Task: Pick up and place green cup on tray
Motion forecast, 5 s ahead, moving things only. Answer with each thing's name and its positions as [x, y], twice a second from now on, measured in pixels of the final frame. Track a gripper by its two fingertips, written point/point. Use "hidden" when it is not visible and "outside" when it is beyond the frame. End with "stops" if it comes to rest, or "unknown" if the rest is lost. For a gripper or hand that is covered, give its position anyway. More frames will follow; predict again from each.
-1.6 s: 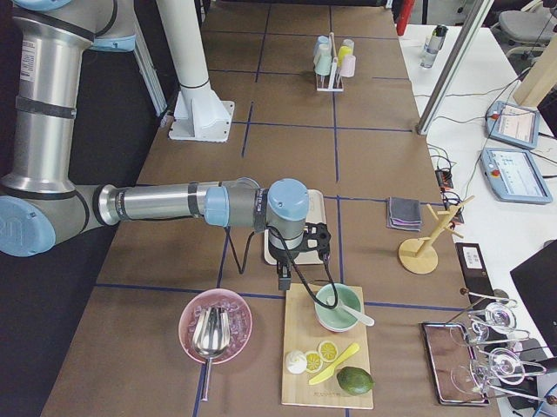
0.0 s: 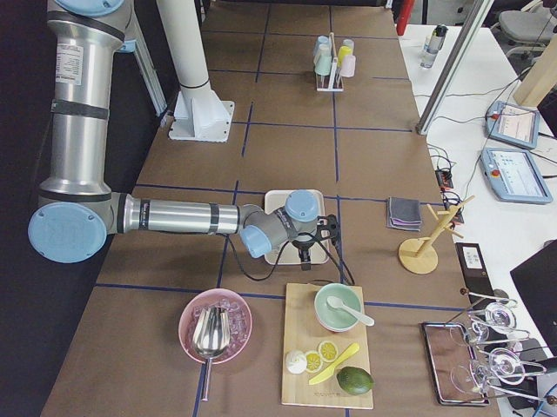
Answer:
cream rectangular tray: [295, 226] [295, 226] [295, 226] [295, 226] [295, 226] [295, 226] [295, 225] [294, 220] [298, 203] [305, 179] [312, 157]
robot's right gripper: [302, 240]/[306, 265] [301, 244]/[305, 268] [298, 248]/[301, 271] [296, 254]/[299, 274] [298, 256]/[299, 273] [298, 258]/[299, 270] [299, 259]/[300, 267] [300, 260]/[300, 261] [301, 240]/[301, 241] [311, 210]/[311, 211] [315, 184]/[315, 185]

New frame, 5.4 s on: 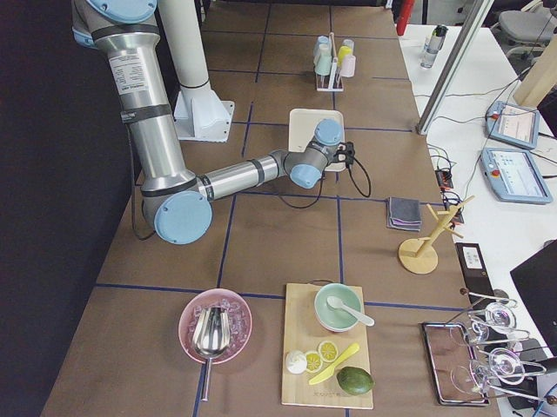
cream rectangular tray: [317, 139] [311, 124] [303, 122] [294, 122] [292, 124] stops
robot's left gripper: outside outside outside outside outside outside outside outside outside/[302, 0] outside/[304, 1] outside
robot's right gripper: [319, 169]/[319, 170] [313, 149]/[313, 150] [300, 143]/[299, 144] [294, 144]/[294, 144] [292, 146]/[292, 147] [291, 149]/[291, 149] [291, 149]/[291, 151] [295, 138]/[294, 150] [313, 142]/[313, 159] [325, 179]/[332, 198] [316, 221]/[326, 245]

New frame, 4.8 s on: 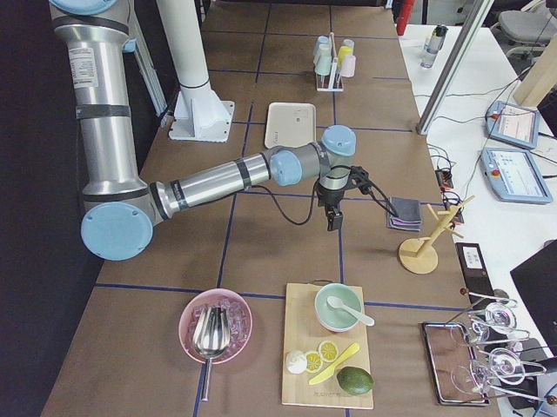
robot's left gripper: outside outside/[322, 0] [332, 19]/[321, 25] [328, 39]/[315, 44] [332, 40]/[316, 47] [328, 43]/[310, 50] [329, 43]/[311, 49] [332, 51]/[314, 55] [328, 54]/[310, 56] stops
robot's right gripper: [321, 207]/[330, 229] [304, 239]/[315, 264] [302, 241]/[313, 267] [302, 241]/[313, 267] [301, 242]/[312, 268] [300, 242]/[311, 269] [300, 243]/[311, 269] [300, 243]/[311, 270] [299, 244]/[310, 270] stops

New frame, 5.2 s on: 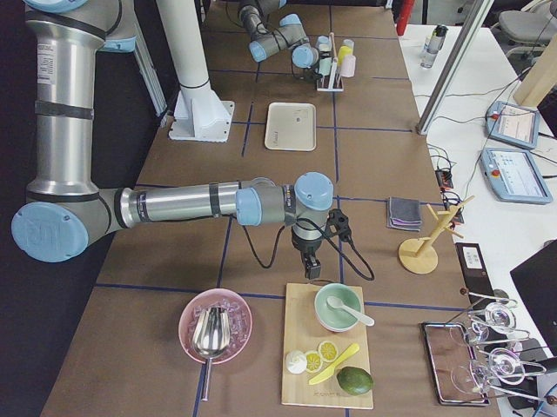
pale green cup: [324, 64] [324, 64] [325, 64] [326, 62] [327, 61] [327, 61] [328, 59] [328, 56] [328, 47] [327, 39] [327, 38]
robot's left gripper: [326, 56]/[309, 58] [328, 60]/[311, 61] [330, 65]/[313, 67] [331, 68]/[315, 70] [331, 68]/[314, 70] [331, 68]/[314, 69] [330, 68]/[317, 69] [331, 65]/[319, 67] [331, 59]/[319, 61] [331, 50]/[318, 53] [332, 42]/[319, 47]

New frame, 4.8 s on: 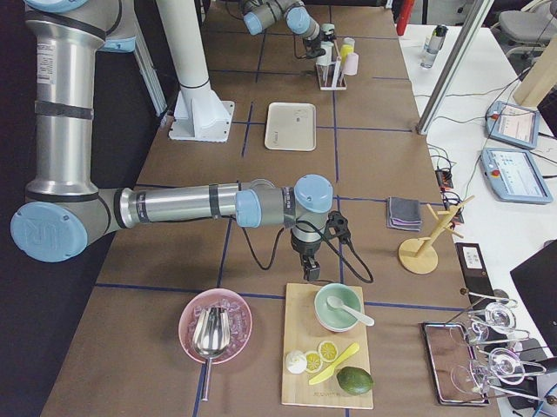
pale green cup: [327, 34] [327, 45] [327, 53] [327, 58] [326, 63] [323, 64] [319, 72] [316, 83] [313, 93] [307, 99] [304, 105]
robot's left gripper: [332, 44]/[318, 47] [334, 45]/[320, 52] [334, 54]/[321, 63] [333, 60]/[323, 69] [333, 58]/[325, 65] [332, 56]/[325, 61] [321, 69]/[315, 73] [317, 80]/[313, 84] [316, 87]/[312, 92] [311, 93]/[307, 97] [306, 98]/[301, 104]

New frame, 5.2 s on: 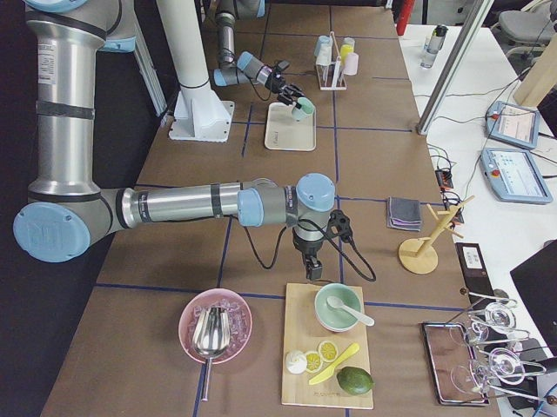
pale green cup: [303, 109] [300, 112] [297, 115] stops
robot's left gripper: [306, 102]/[301, 108] [305, 107]/[299, 114] [300, 111]/[294, 117] [299, 107]/[291, 114] [298, 105]/[289, 112] [298, 100]/[287, 105] [302, 87]/[289, 94] [308, 84]/[294, 92] [315, 73]/[301, 84] [315, 59]/[301, 70] [319, 39]/[304, 51]

